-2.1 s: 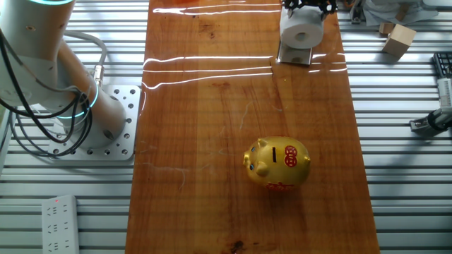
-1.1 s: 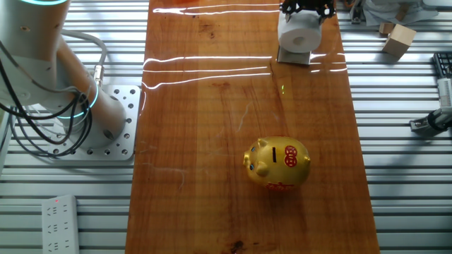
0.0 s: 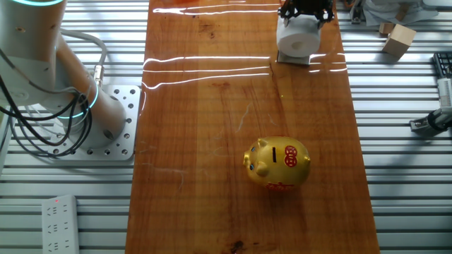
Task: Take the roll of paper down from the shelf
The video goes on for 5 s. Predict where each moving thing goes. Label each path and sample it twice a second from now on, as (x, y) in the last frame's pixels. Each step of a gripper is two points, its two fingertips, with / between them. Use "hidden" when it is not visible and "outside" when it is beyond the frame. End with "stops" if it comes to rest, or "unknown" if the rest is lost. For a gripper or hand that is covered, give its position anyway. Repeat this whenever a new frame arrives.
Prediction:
white toilet paper roll: (299, 35) (298, 37) (298, 40) (297, 43) (297, 46) (295, 49) (294, 52) (294, 54) (293, 56) (291, 57) (290, 59)
gripper: (285, 25)/(314, 28) (285, 27)/(314, 30) (285, 30)/(314, 33) (284, 32)/(313, 35) (284, 35)/(313, 38) (282, 40)/(311, 43) (281, 42)/(311, 45) (280, 46)/(310, 48) (280, 47)/(310, 49) (278, 48)/(308, 51) (275, 50)/(306, 53)

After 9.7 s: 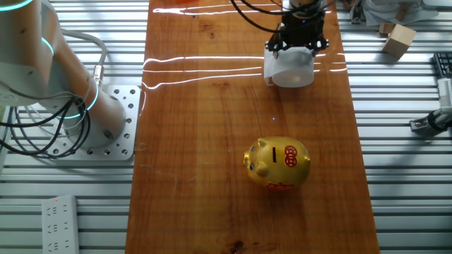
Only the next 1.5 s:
gripper: (275, 55)/(310, 54) (276, 44)/(312, 46) (276, 31)/(308, 40) (278, 17)/(299, 36)

